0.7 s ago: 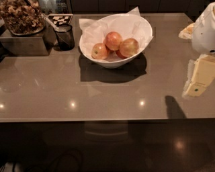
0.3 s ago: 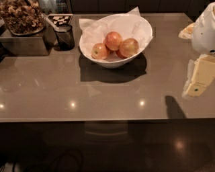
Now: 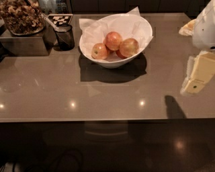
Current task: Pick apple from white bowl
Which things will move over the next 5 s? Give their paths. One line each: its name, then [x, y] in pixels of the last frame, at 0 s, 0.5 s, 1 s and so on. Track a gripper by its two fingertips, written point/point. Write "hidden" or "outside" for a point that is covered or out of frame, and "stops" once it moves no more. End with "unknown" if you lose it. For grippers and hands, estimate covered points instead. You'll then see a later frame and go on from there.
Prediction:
robot gripper with yellow fingers: [184, 93]/[180, 32] [175, 74]/[179, 18] [172, 67]/[180, 12] [168, 61]/[179, 10] [155, 46]/[170, 7] [147, 40]/[162, 6] [145, 40]/[161, 7] [132, 39]/[145, 9] [127, 41]/[140, 13] [127, 44]/[139, 18] [126, 45]/[137, 22]

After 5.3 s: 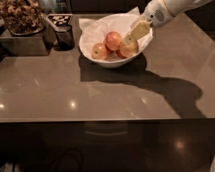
red-yellow apple: [129, 47] [129, 47] [129, 47] [129, 47] [129, 47] [130, 47] [130, 47] [131, 46] [133, 44] [134, 36] [134, 27]
robot gripper with yellow fingers: [125, 42]/[132, 27] [125, 43]/[132, 28] [125, 45]/[132, 31] [125, 48]/[132, 35] [125, 51]/[132, 38] [126, 53]/[132, 39] [126, 54]/[133, 40] [126, 53]/[133, 39] [128, 50]/[135, 37] [130, 42]/[137, 28] [132, 34]/[138, 18]

